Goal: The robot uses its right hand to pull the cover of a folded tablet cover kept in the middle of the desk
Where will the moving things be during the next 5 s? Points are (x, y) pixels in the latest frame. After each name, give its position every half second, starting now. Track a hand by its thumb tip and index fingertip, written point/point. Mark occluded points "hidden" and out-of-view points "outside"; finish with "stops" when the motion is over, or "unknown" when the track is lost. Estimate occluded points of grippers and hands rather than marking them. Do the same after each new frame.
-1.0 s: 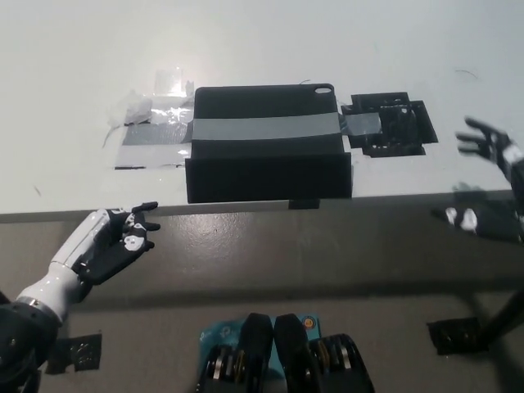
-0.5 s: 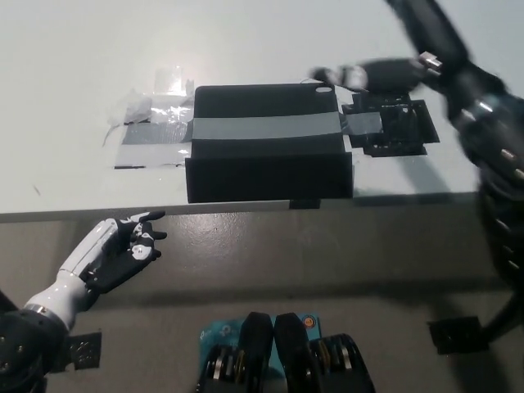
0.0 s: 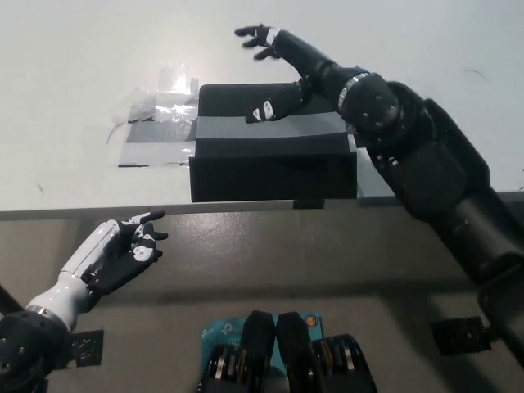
black tablet cover: (269, 143) (269, 143) (269, 143) (269, 143) (269, 143) (269, 144) (269, 145) (269, 164) stops
left robot hand: (147, 223)/(165, 214) (147, 223)/(165, 210) (147, 221)/(163, 207) (144, 218)/(161, 203) (144, 214)/(161, 199) (143, 209)/(159, 194) (141, 202)/(157, 186) (139, 197)/(154, 182) (137, 197)/(153, 184) (136, 204)/(153, 192) (133, 219)/(150, 207)
right robot hand: (246, 120)/(234, 32) (269, 133)/(237, 58) (276, 164)/(240, 100) (298, 195)/(264, 133) (300, 216)/(269, 154) (300, 225)/(270, 157) (288, 233)/(274, 161) (285, 267)/(279, 195) (299, 295)/(299, 208) (377, 263)/(396, 174) (456, 229)/(504, 152)

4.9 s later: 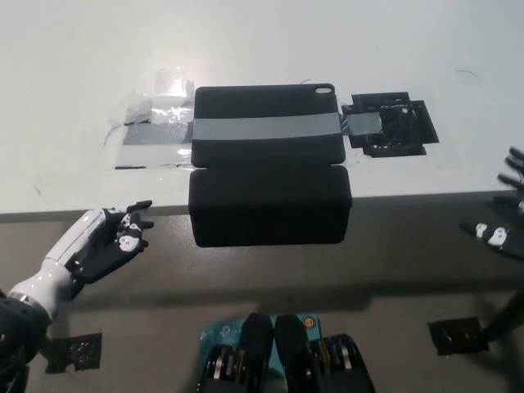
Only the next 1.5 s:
left robot hand: (134, 214)/(151, 202) (126, 238)/(144, 228) (124, 234)/(142, 223) (124, 233)/(142, 220)
right robot hand: (460, 226)/(510, 149) (437, 239)/(481, 165) (439, 243)/(481, 169) (441, 251)/(481, 177)

